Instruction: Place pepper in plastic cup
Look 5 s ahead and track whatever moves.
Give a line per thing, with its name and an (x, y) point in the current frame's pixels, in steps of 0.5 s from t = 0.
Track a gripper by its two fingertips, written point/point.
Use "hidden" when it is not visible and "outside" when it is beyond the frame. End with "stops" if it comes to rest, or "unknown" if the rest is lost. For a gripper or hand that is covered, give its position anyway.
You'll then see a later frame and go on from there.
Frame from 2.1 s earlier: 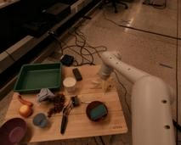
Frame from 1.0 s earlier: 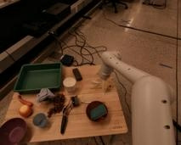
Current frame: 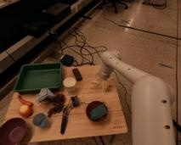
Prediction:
robot's right gripper: (101, 89)/(94, 76) (100, 88)/(93, 75) (94, 82)/(82, 69) (89, 81)/(73, 71) (89, 78)/(72, 72) (84, 74)/(67, 69) (70, 71)/(52, 69) (71, 71)/(53, 69) (62, 68)/(43, 69) (53, 69)/(33, 73) (45, 71)/(24, 78)

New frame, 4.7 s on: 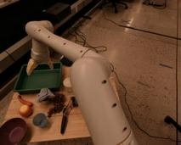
robot's right gripper: (49, 69)/(29, 75) (45, 71)/(25, 78) (45, 71)/(24, 78) (32, 75)/(12, 86) (26, 80)/(7, 92) (26, 80)/(7, 92) (24, 83)/(5, 94) (24, 88)/(5, 99) (25, 90)/(6, 100) (26, 91)/(8, 101) (25, 92)/(7, 103)

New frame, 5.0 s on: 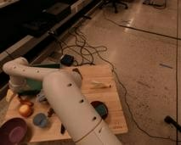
robot's right gripper: (25, 92)/(7, 103) (23, 85)/(5, 96) (24, 77)/(6, 89) (22, 84)/(2, 95) (25, 91)/(5, 102) (27, 94)/(6, 105) (23, 97)/(2, 108) (22, 98)/(1, 109) (23, 98)/(4, 108) (24, 97)/(6, 108) (24, 97)/(6, 108)

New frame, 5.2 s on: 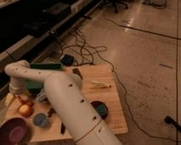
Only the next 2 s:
red chili pepper: (24, 102) (24, 102) (24, 102) (24, 102) (23, 105)
robot's right gripper: (24, 97)/(6, 108) (25, 100)/(6, 110) (24, 101)/(6, 112) (24, 102)/(7, 112) (19, 106)/(13, 109)

